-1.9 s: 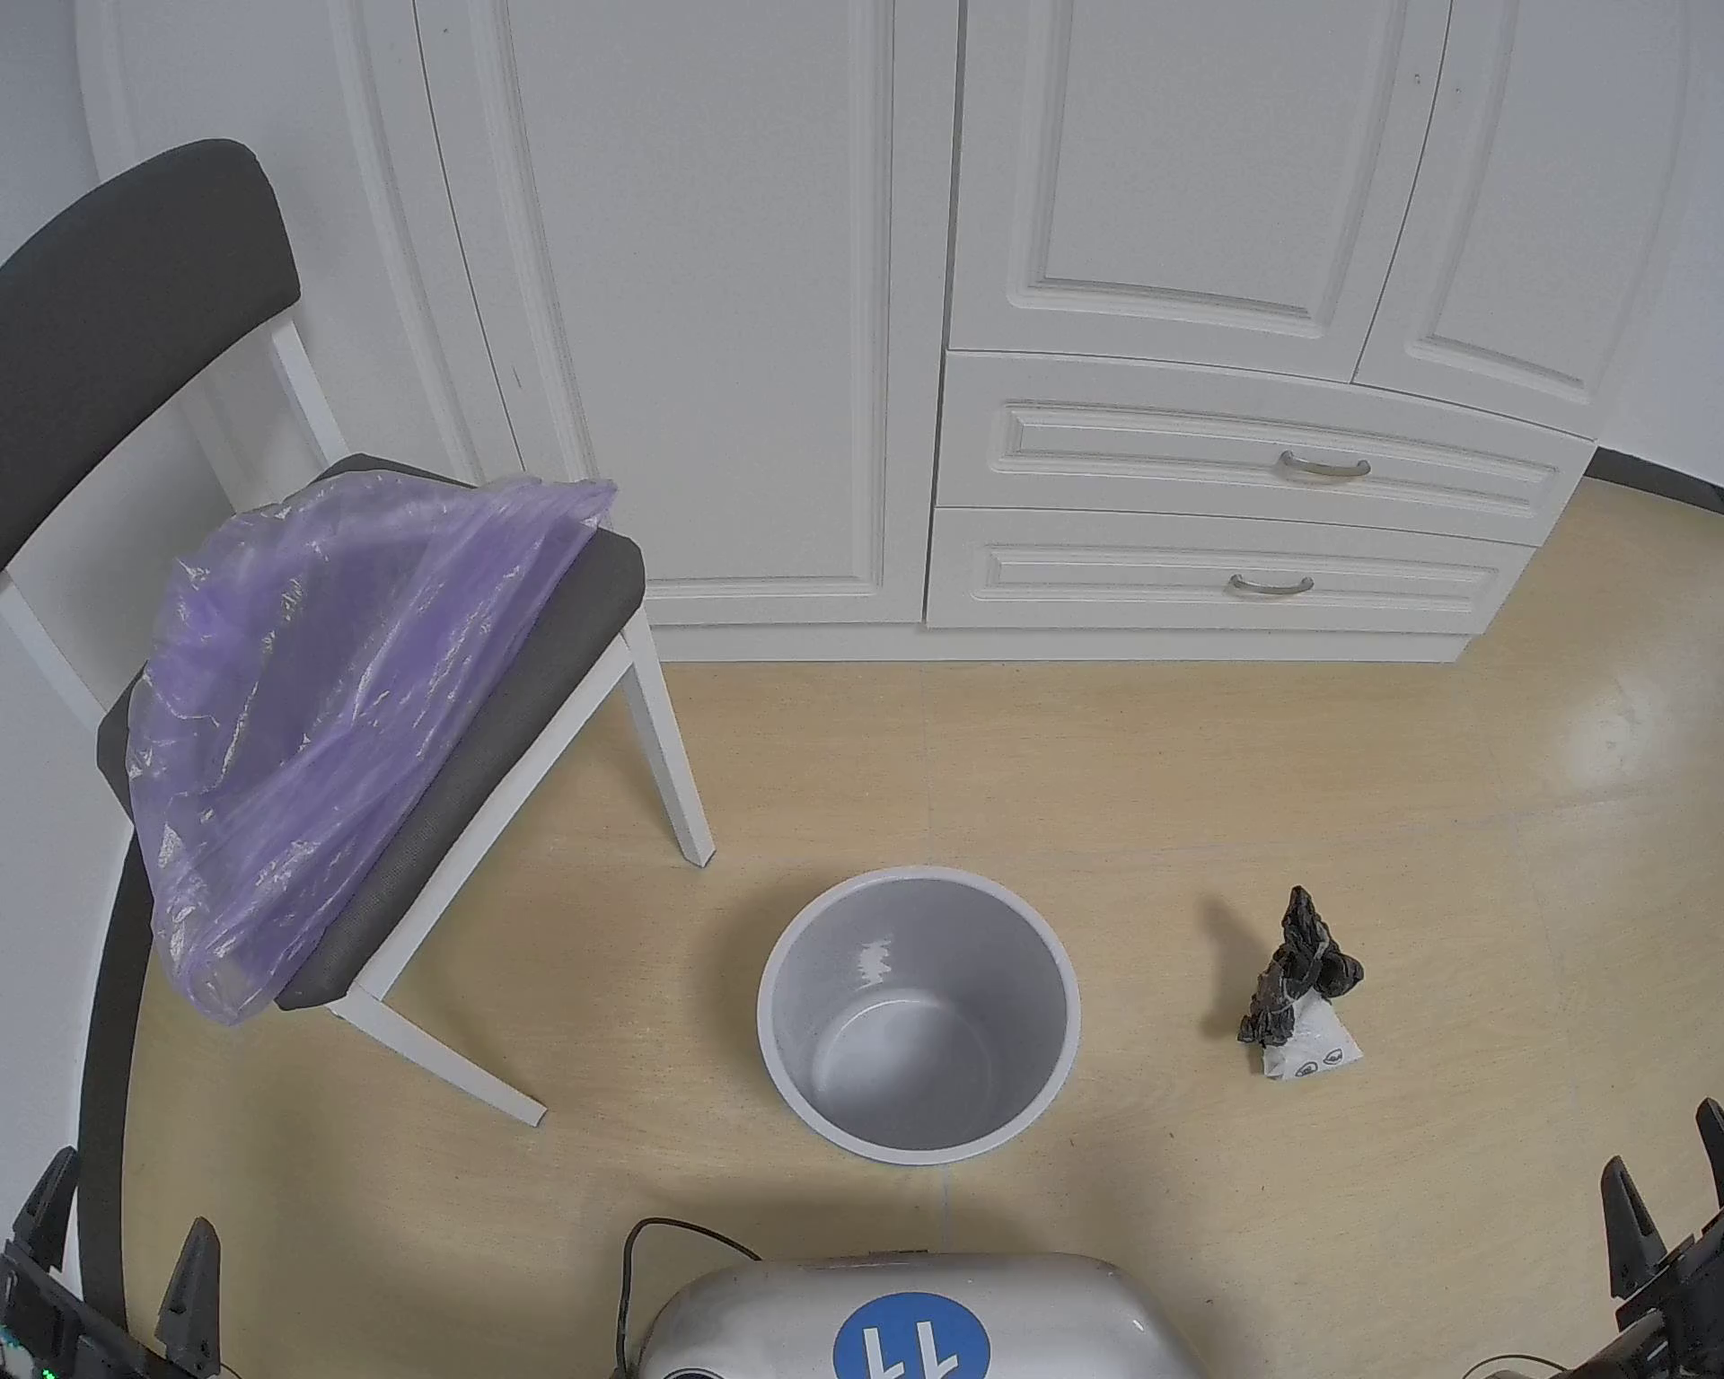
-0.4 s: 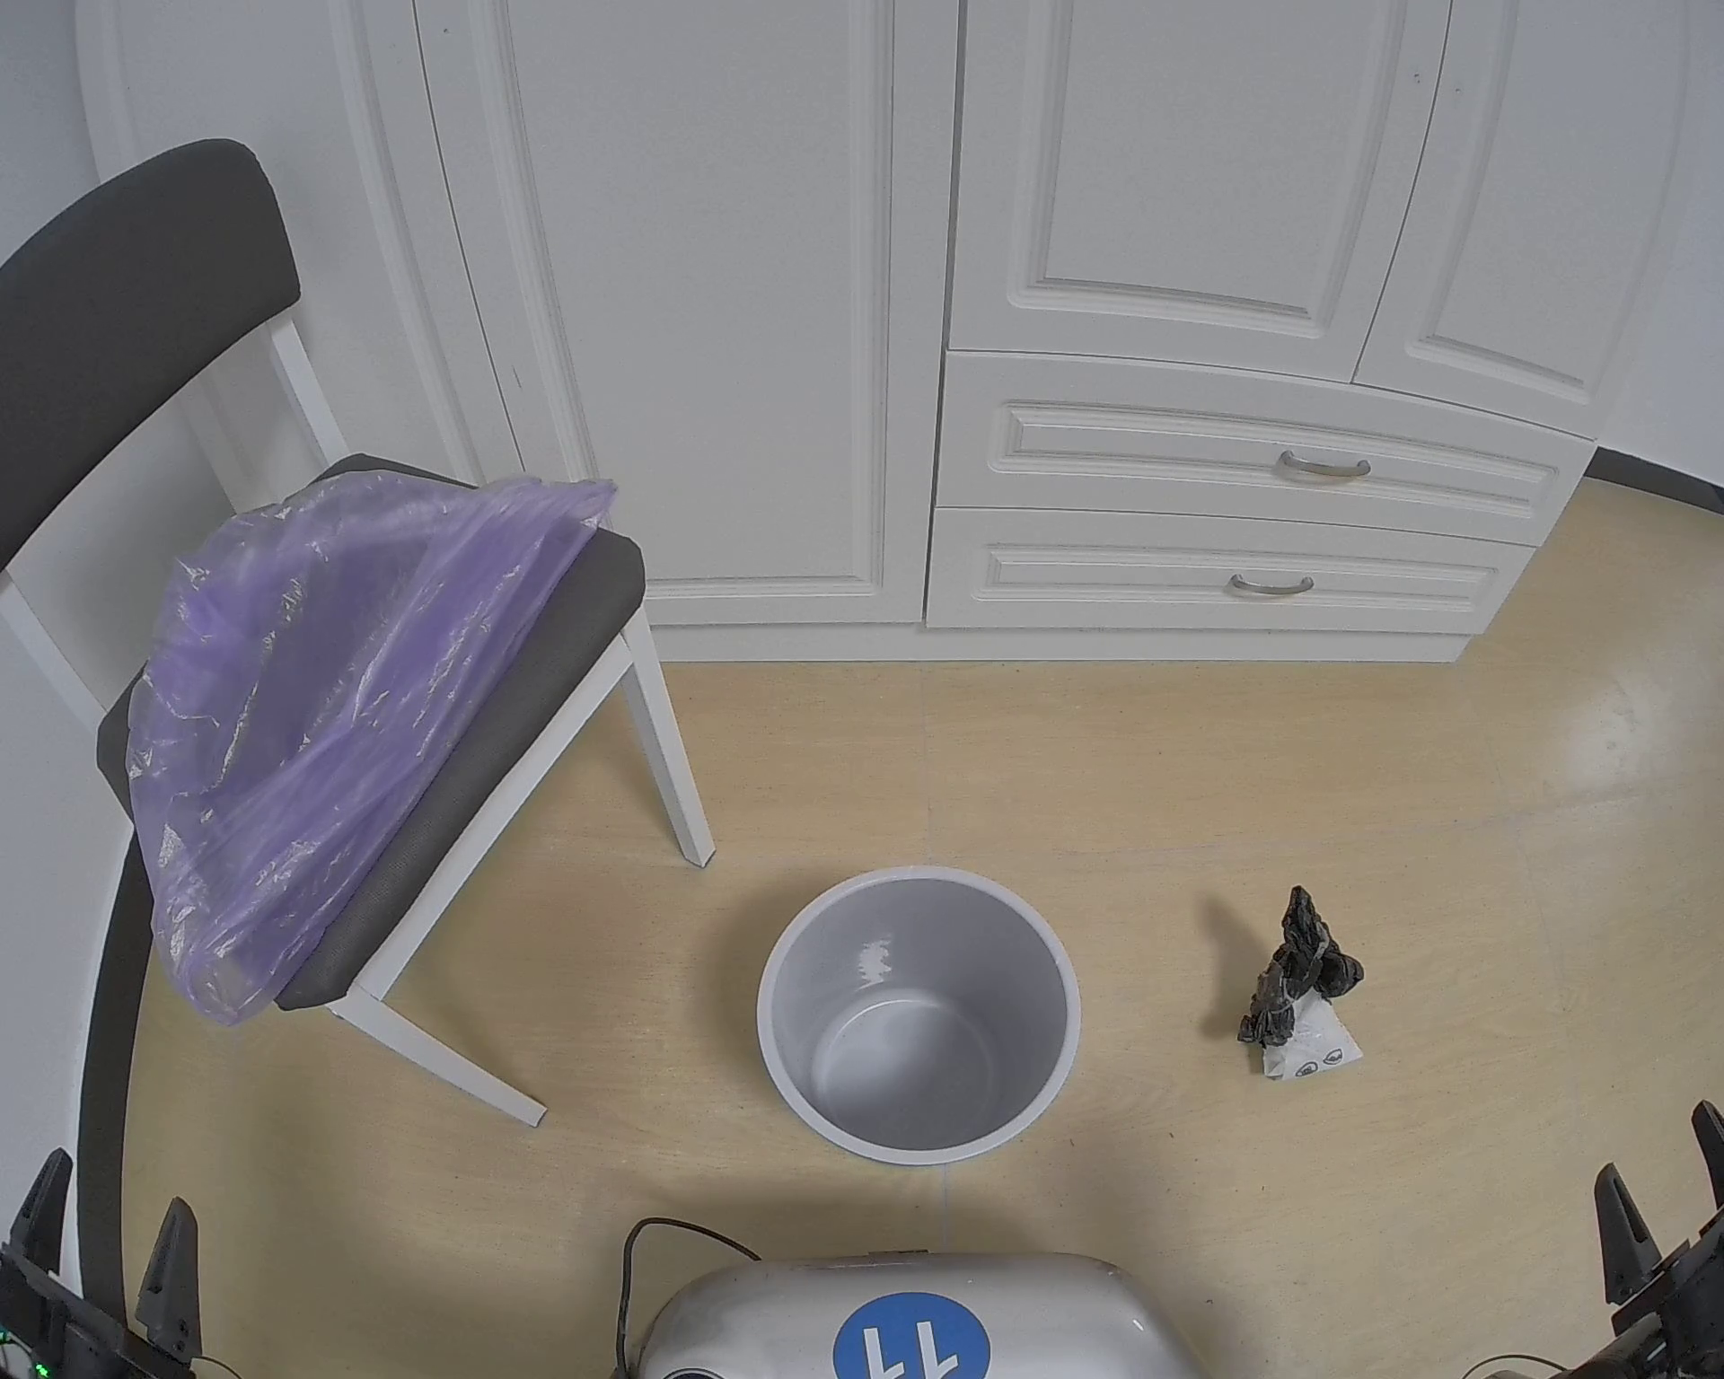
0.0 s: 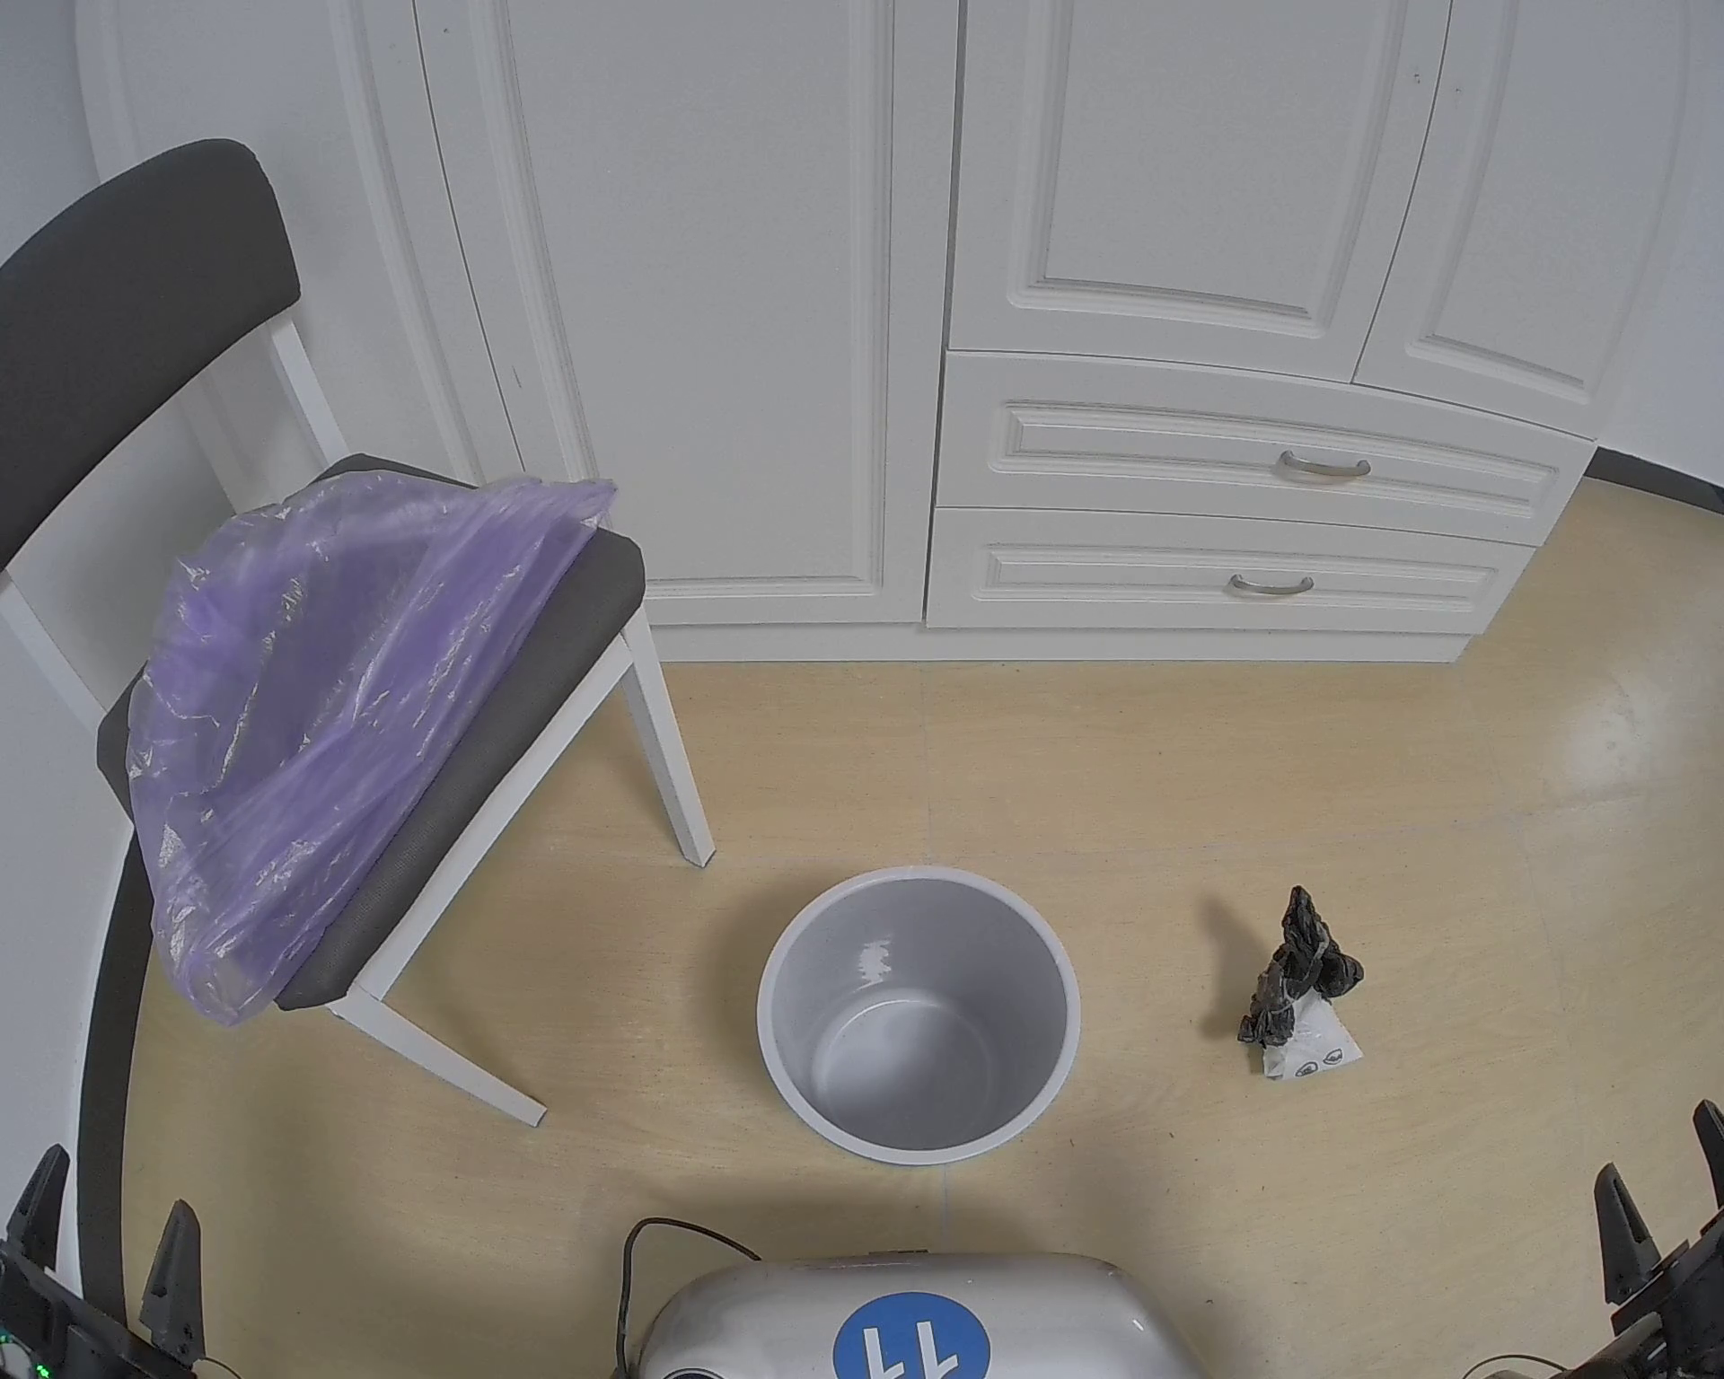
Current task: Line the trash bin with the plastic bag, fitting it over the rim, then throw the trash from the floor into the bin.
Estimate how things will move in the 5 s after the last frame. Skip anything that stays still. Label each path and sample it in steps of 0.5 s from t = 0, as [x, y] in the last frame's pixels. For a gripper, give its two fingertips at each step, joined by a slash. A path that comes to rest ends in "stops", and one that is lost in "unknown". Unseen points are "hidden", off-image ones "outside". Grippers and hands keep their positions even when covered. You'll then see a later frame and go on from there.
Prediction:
robot's left gripper: [65, 1156]/[184, 1209] [76, 1152]/[208, 1229] [30, 1115]/[145, 1187] outside outside/[56, 824] [97, 799]/[236, 862] [121, 901]/[261, 978] [82, 944]/[215, 1010] [97, 920]/[229, 977] [106, 892]/[234, 939] [136, 903]/[206, 928]
robot's right gripper: [1604, 1174]/[1696, 1113] [1601, 1177]/[1695, 1112] [1676, 1114]/outside outside outside [1722, 630]/outside [1677, 729]/outside [1648, 756]/[1711, 763] stops

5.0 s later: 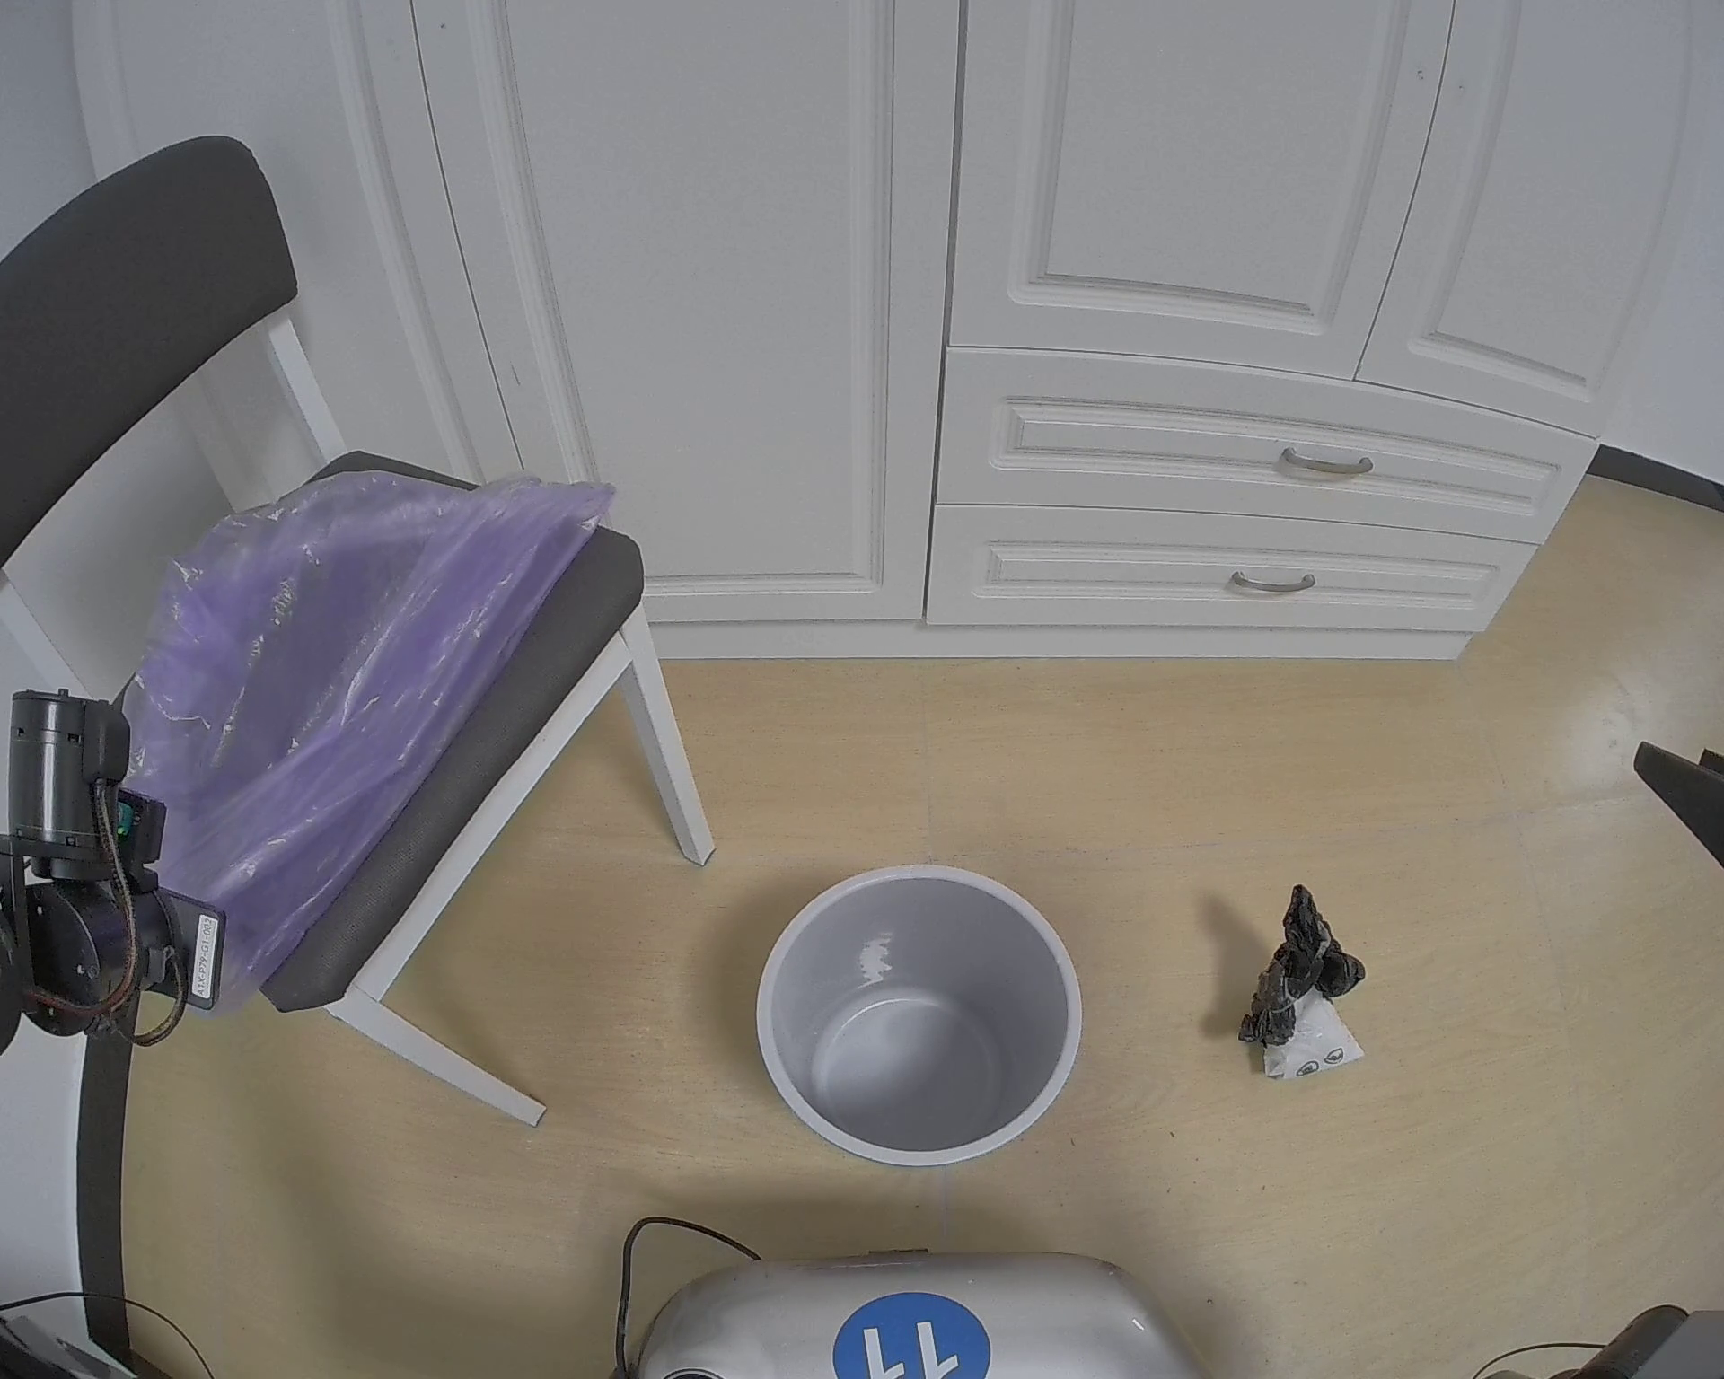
purple plastic bag: [329, 703] [326, 706] [337, 733] [377, 733] [453, 786] [507, 830] [485, 910] [444, 937] [435, 976] [424, 1004] [423, 1042]
robot's left gripper: [136, 903]/[206, 928] [155, 877]/[162, 879] [101, 780]/[108, 782] [153, 693]/[159, 696] [194, 673]/[199, 677] [137, 584]/[141, 587] [83, 658]/[83, 666] [23, 628]/[20, 637] outside outside outside
robot's right gripper: [1642, 757]/[1702, 763] [1629, 778]/[1689, 778] [1602, 863]/[1672, 806] [1562, 743]/[1638, 728] [1343, 809]/[1458, 770] [1150, 972]/[1298, 903] [1061, 985]/[1217, 923] [950, 952]/[1113, 911] [907, 978]/[1064, 950] [870, 980]/[1017, 964] [840, 976]/[979, 962]

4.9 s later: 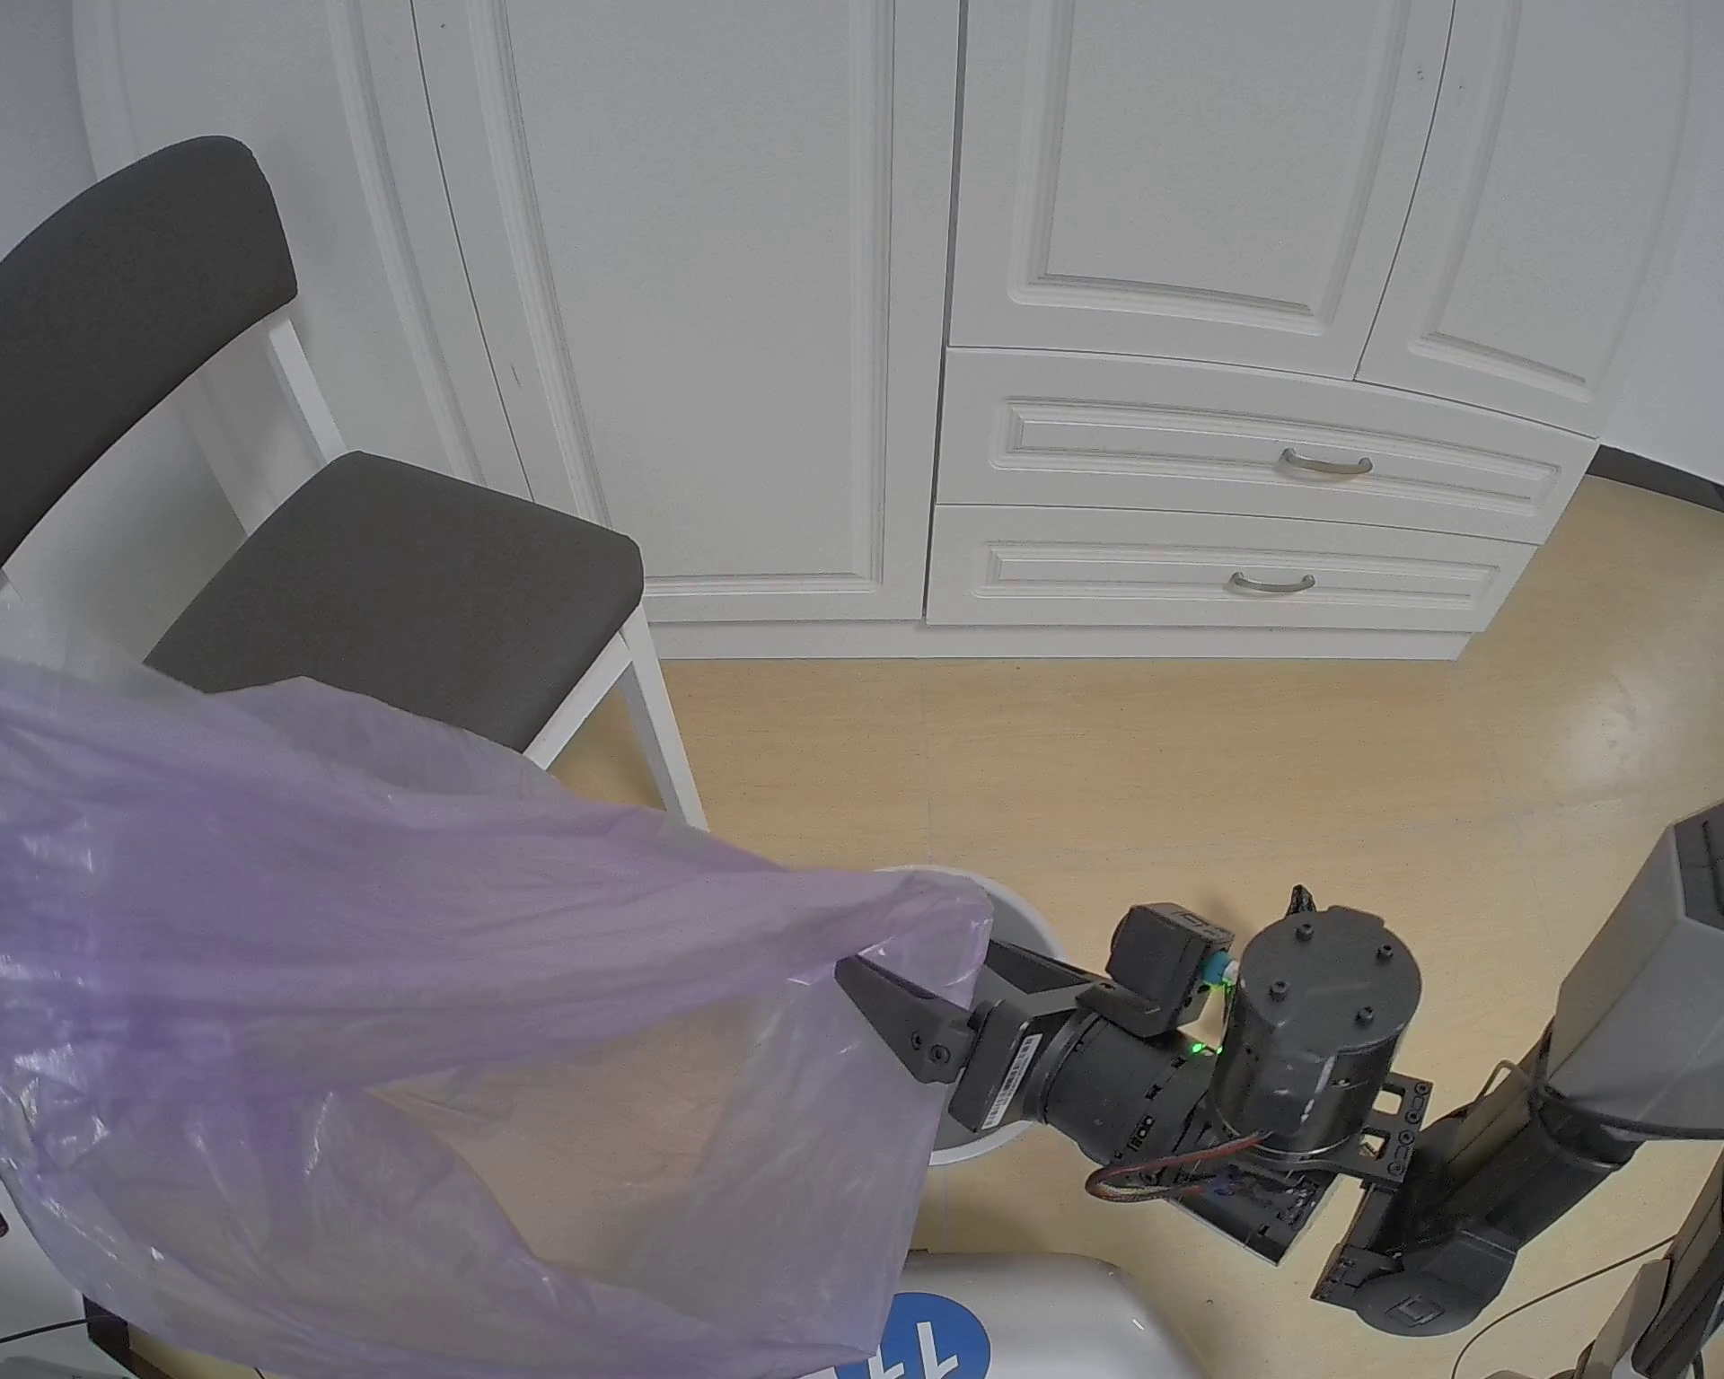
purple plastic bag: [420, 1034] [435, 1075] [446, 1103] [468, 1095] [512, 1045] [651, 974] [836, 913] [878, 905] [837, 800] [824, 759] [824, 780]
robot's left gripper: outside outside outside outside [55, 954]/[52, 978] [287, 835]/[291, 844] [496, 876]/[506, 878] [453, 843]/[463, 845] [359, 705]/[368, 705] [345, 648]/[352, 646] [347, 699]/[354, 699]
robot's right gripper: [847, 964]/[987, 952] [860, 1090]/[999, 1030] [874, 1127]/[1009, 1060] [885, 1112]/[1015, 1045] [979, 1007]/[986, 1003] [1084, 859]/[1091, 859] [1217, 600]/[1224, 605] [1290, 789]/[1298, 787] [1342, 782]/[1350, 780] [1348, 741]/[1355, 741] [1359, 801]/[1366, 799]

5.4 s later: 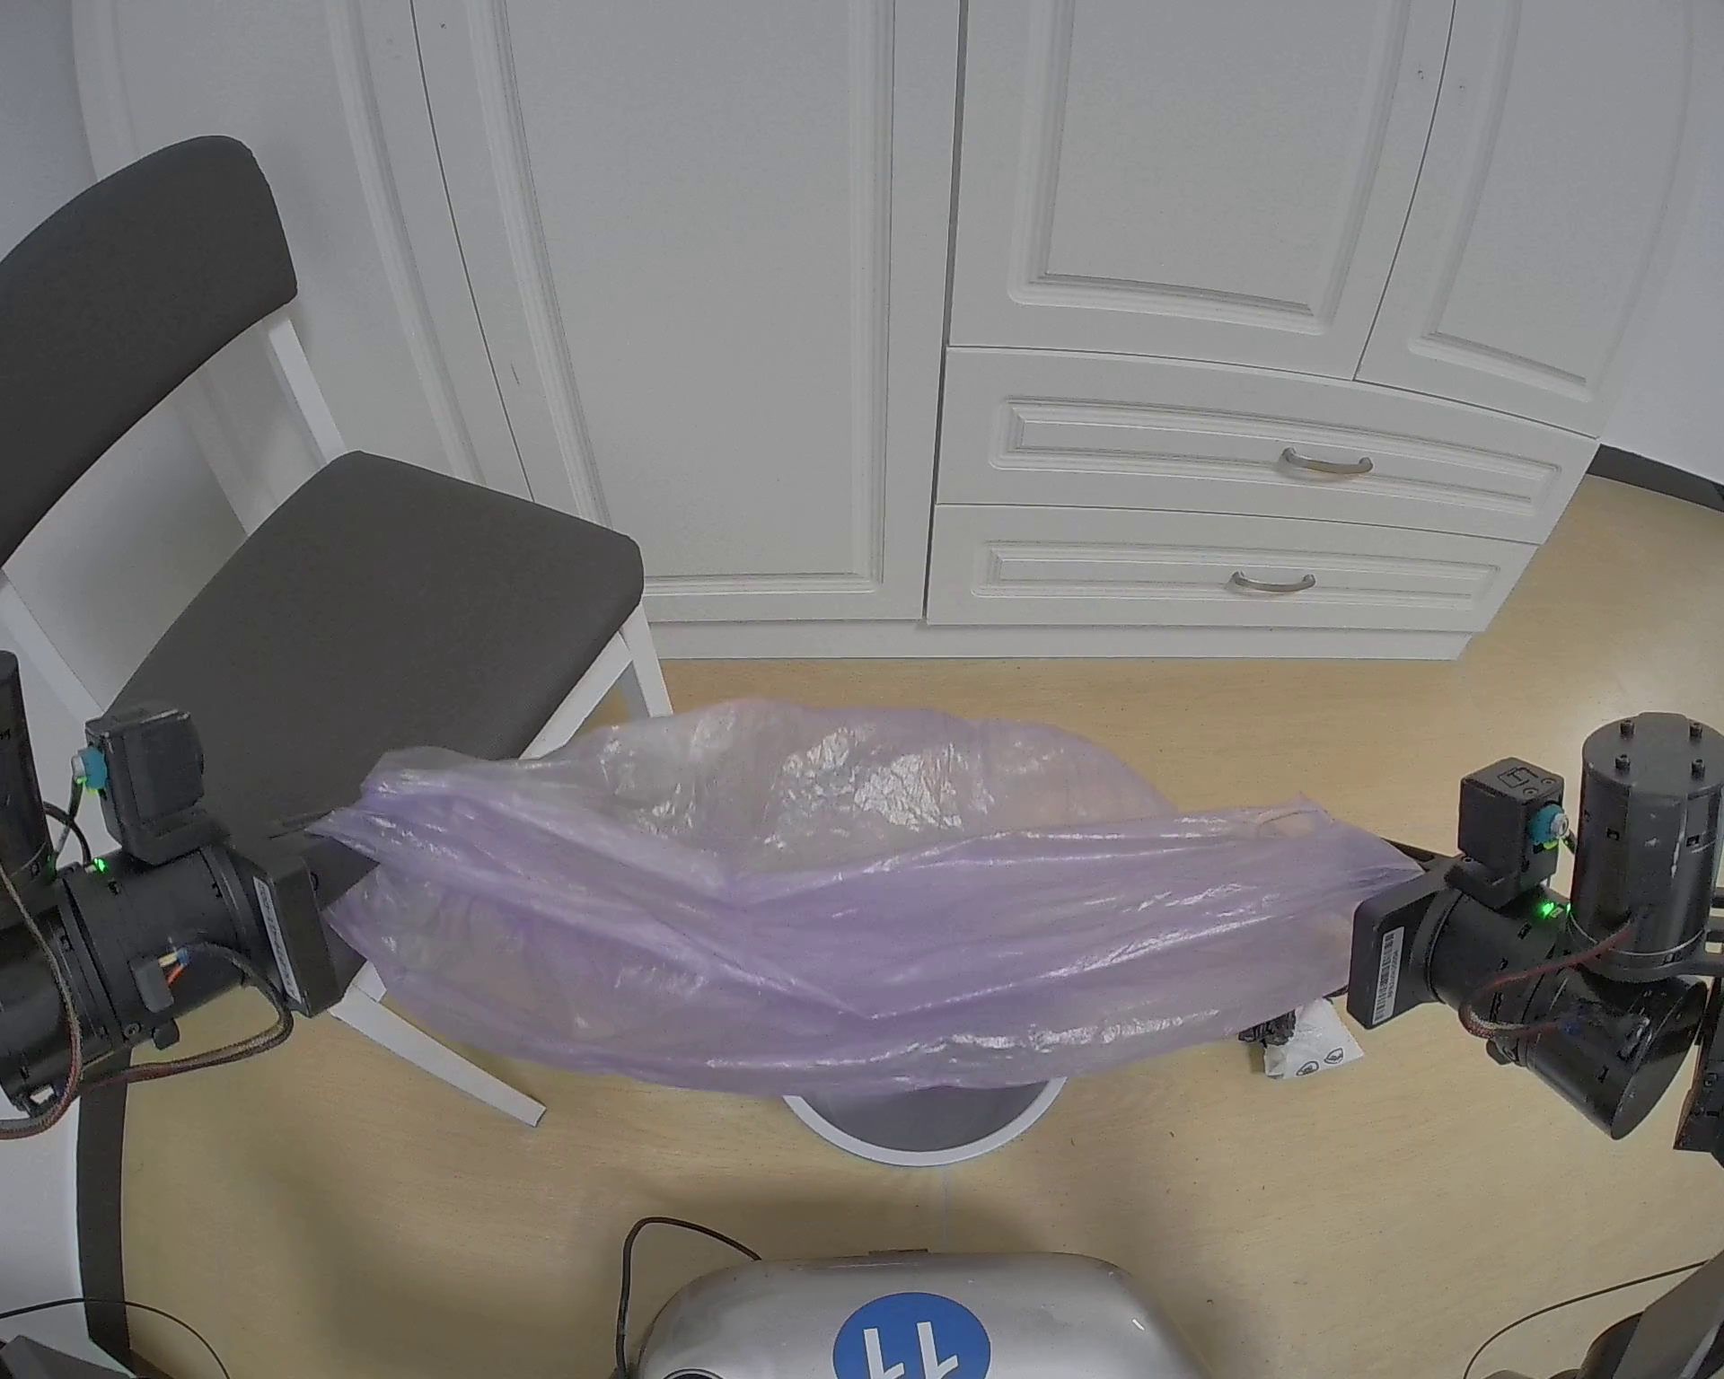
purple plastic bag: [840, 905] [927, 960] [962, 1004] [958, 1048] [944, 1068] [928, 1076] [918, 1064] [926, 1052] [941, 1042] stops
robot's left gripper: [398, 818]/[406, 820] [606, 846]/[615, 851] [914, 934]/[924, 938] [918, 927]/[927, 928] [903, 950]/[911, 950] [861, 954]/[868, 953] [837, 913]/[844, 912] [828, 851]/[834, 847] [843, 864]/[849, 861] [834, 921]/[841, 918] [789, 983]/[796, 983]
robot's right gripper: [1347, 854]/[1355, 851] [1248, 805]/[1256, 801] [1112, 905]/[1120, 900] [1100, 958]/[1107, 954] [1052, 958]/[1059, 956] [1000, 996]/[1007, 995] [991, 988]/[998, 988] [1018, 929]/[1024, 930] [1101, 868]/[1106, 870] [1050, 914]/[1056, 915] [1028, 935]/[1034, 935]

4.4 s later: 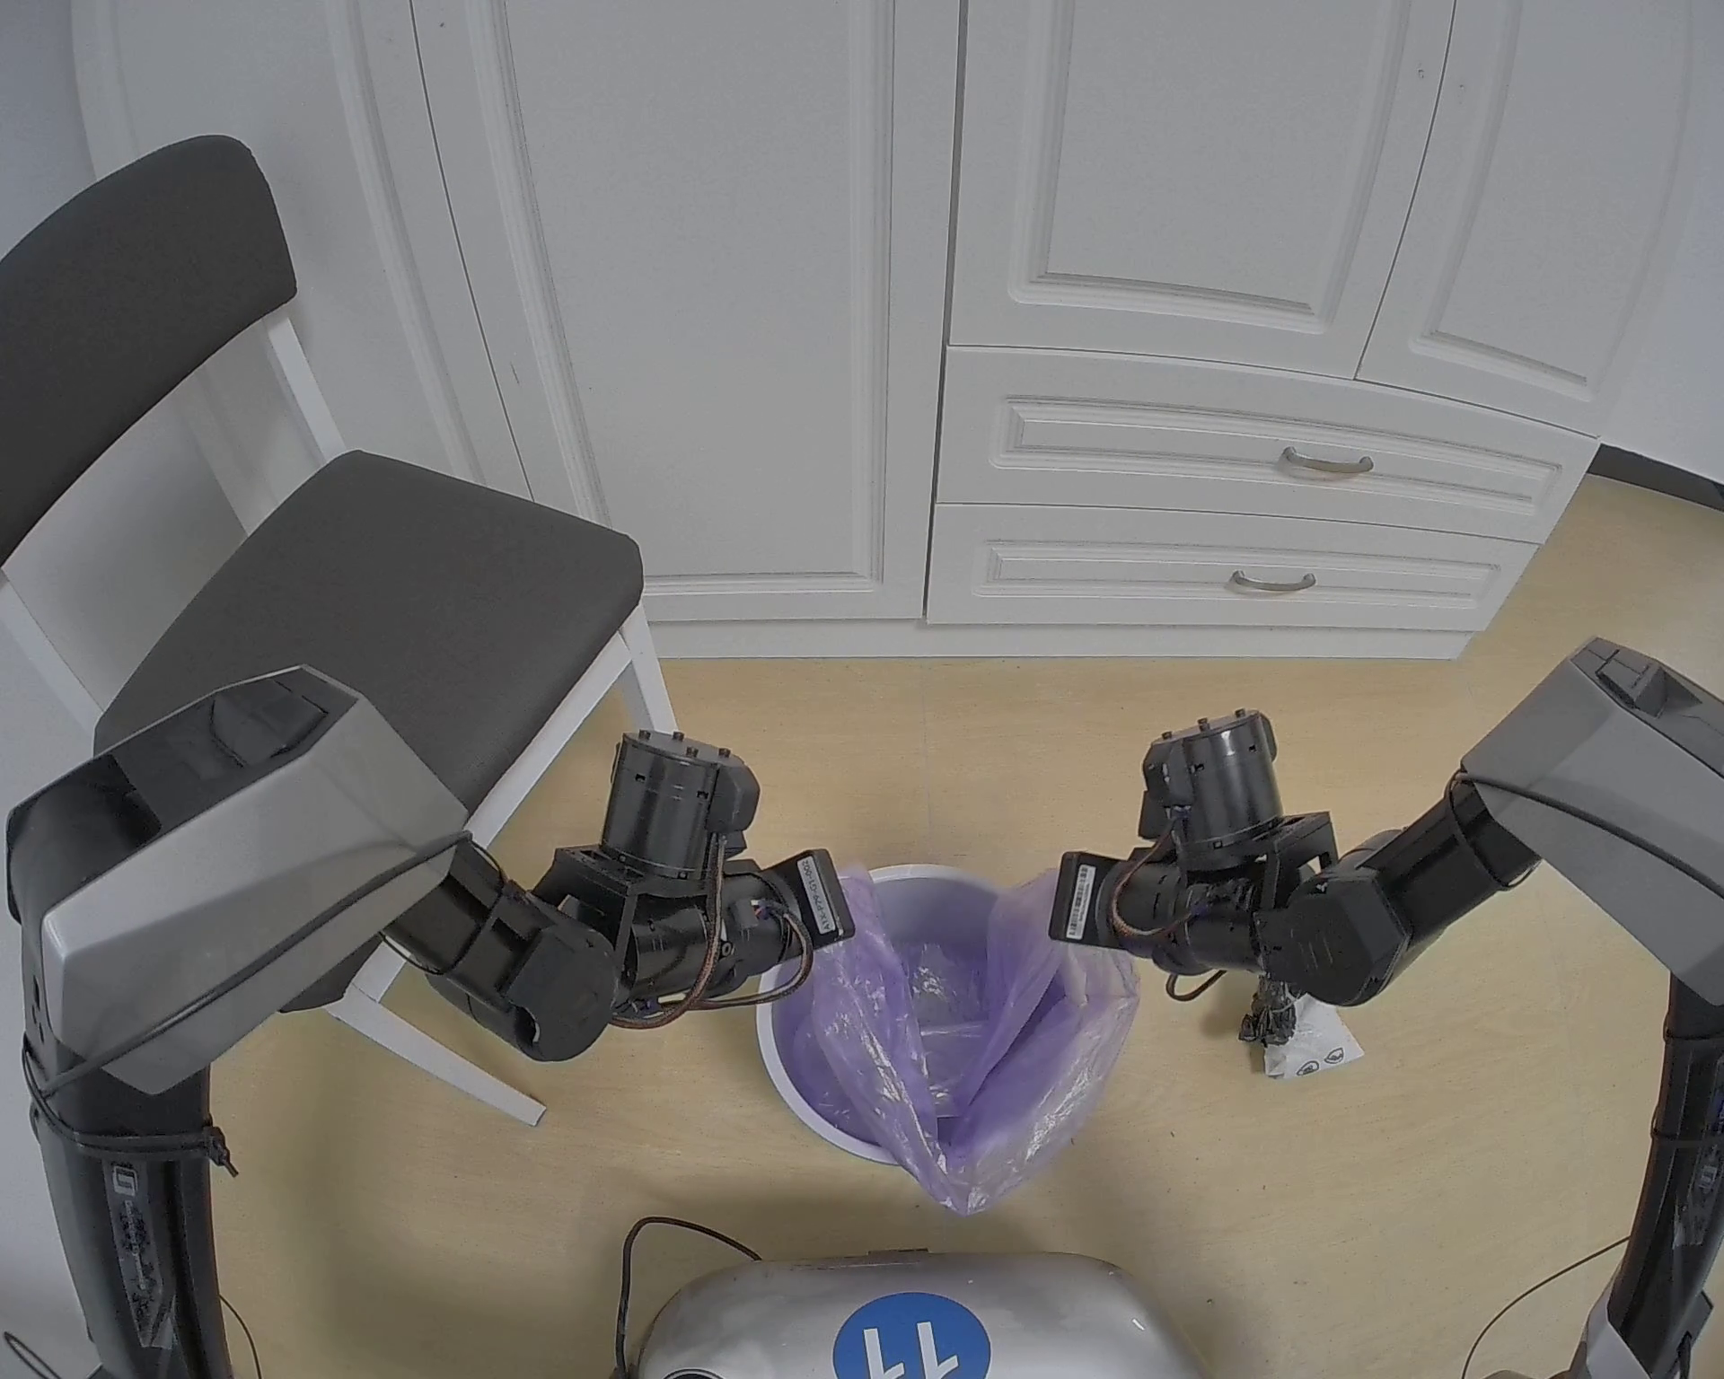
purple plastic bag: [954, 1034] [940, 1032] [927, 1030] [917, 1031] [924, 1043] [928, 1060] [923, 1088] stops
robot's left gripper: [838, 908]/[844, 906] [804, 977]/[810, 976] [705, 981]/[711, 983] [661, 961]/[667, 962] [644, 952]/[650, 953] [641, 1017]/[647, 1019] [652, 1024]/[658, 1027] [659, 967]/[666, 969] [677, 962]/[684, 964] stops
robot's right gripper: [1060, 904]/[1066, 905] [1023, 938]/[1030, 938] [1115, 902]/[1121, 901] [1163, 959]/[1169, 957] [1204, 1006]/[1208, 1002] [1213, 1080]/[1217, 1075] [1184, 1102]/[1189, 1097] [1149, 1179]/[1209, 1069] [1118, 1143]/[1178, 1026] [1050, 1114]/[1134, 1013] [1052, 1131]/[1138, 1020]

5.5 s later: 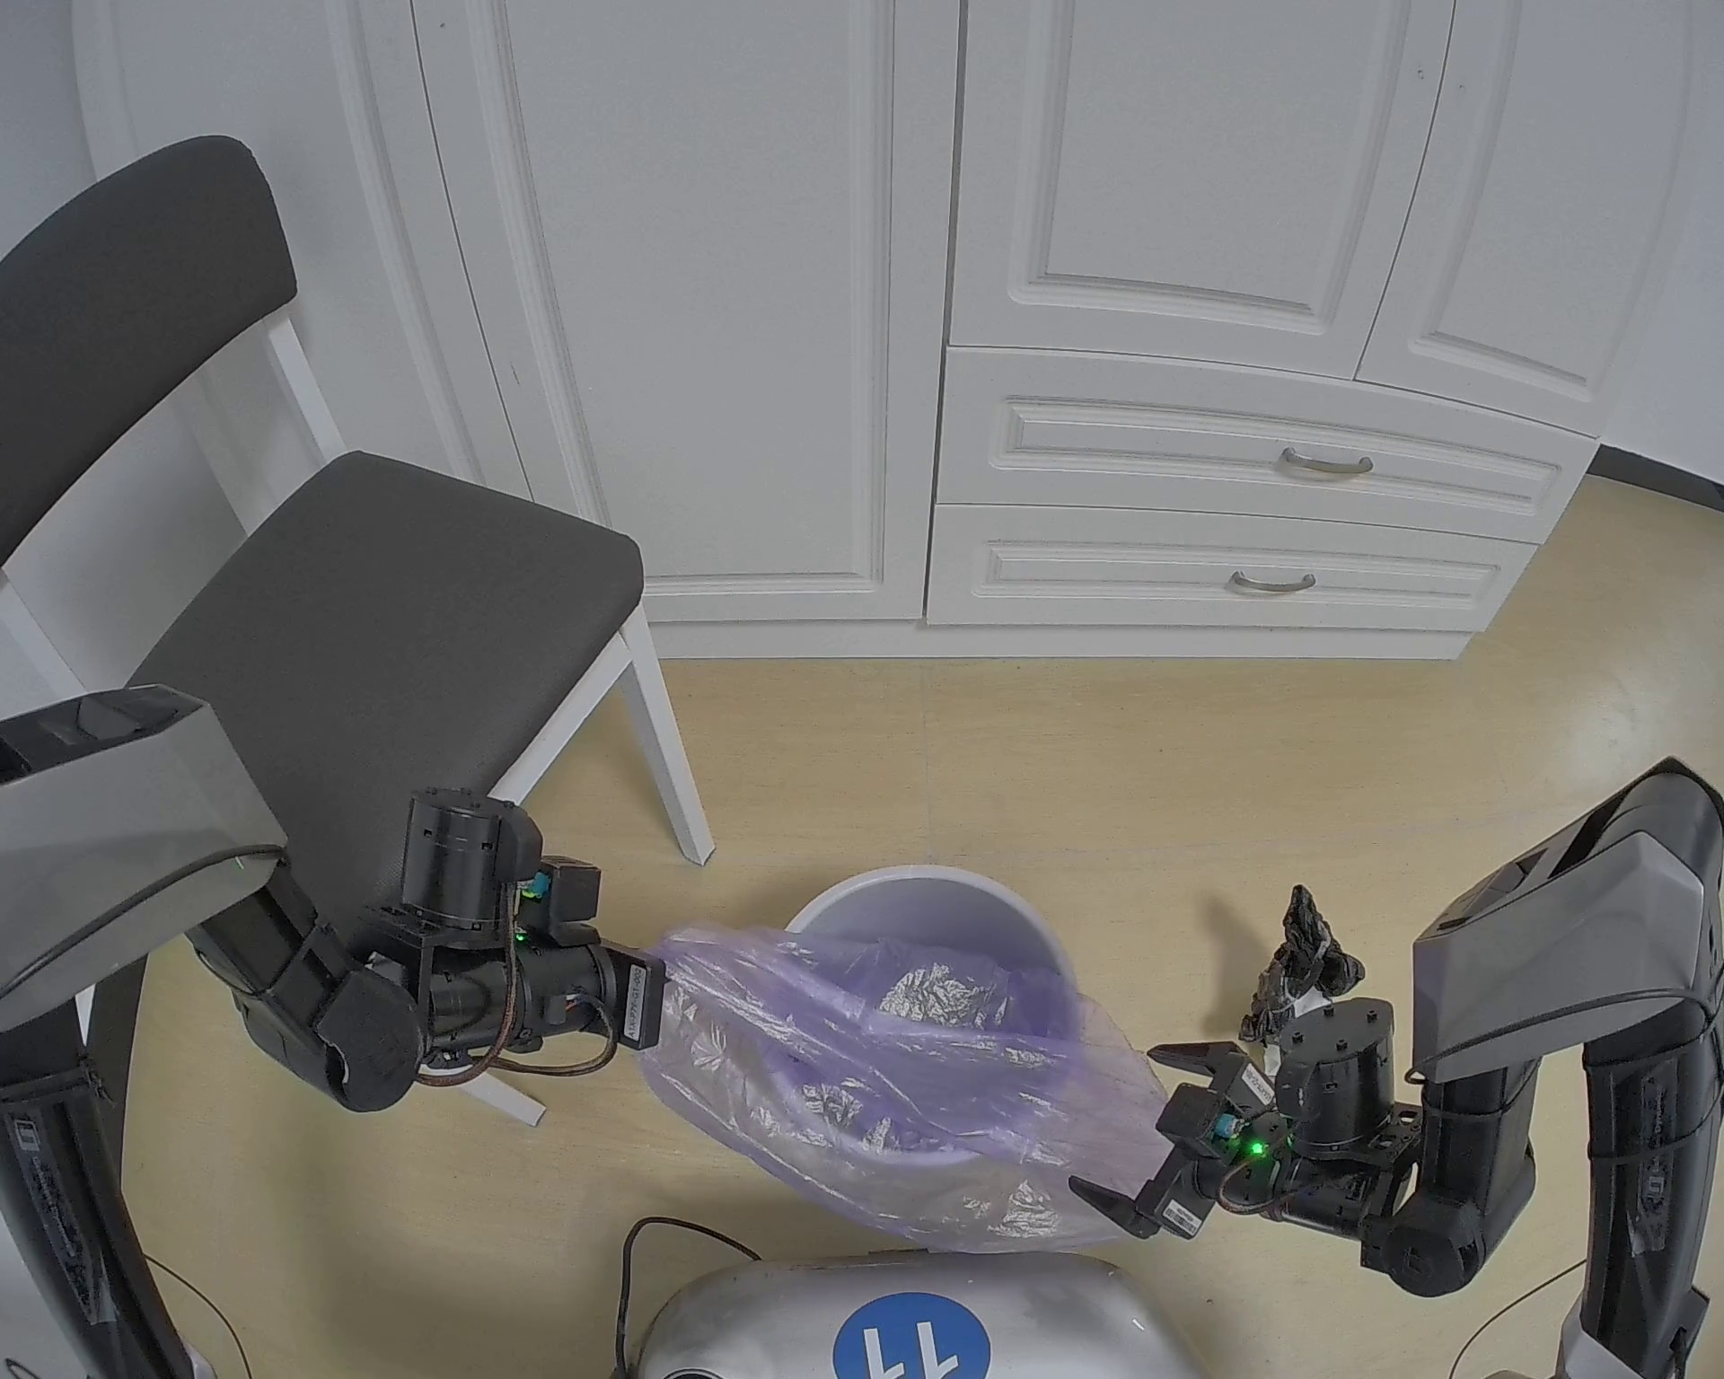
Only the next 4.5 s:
purple plastic bag: [916, 1094] [924, 1088] [932, 1082] [927, 1086] [915, 1095] [913, 1092] [918, 1062] [918, 1028] [910, 1023] [904, 1003]
robot's left gripper: [671, 962]/[677, 964] [670, 964]/[676, 966] [674, 973]/[681, 975] [682, 989]/[689, 991] [713, 1006]/[720, 1008] [709, 1003]/[715, 1006] [690, 998]/[696, 1000] [672, 1007]/[690, 1013] [641, 982]/[753, 1022] [683, 919]/[801, 967]
robot's right gripper: [1080, 1183]/[1154, 1062] [1078, 1171]/[1152, 1057] [1081, 1059]/[1172, 959] [1072, 1038]/[1166, 940] [1002, 1111]/[1089, 1009] [1031, 1037]/[1036, 1032] [1027, 948]/[1032, 944] [1034, 868]/[1040, 867] [1006, 856]/[1012, 855] [988, 798]/[994, 798]

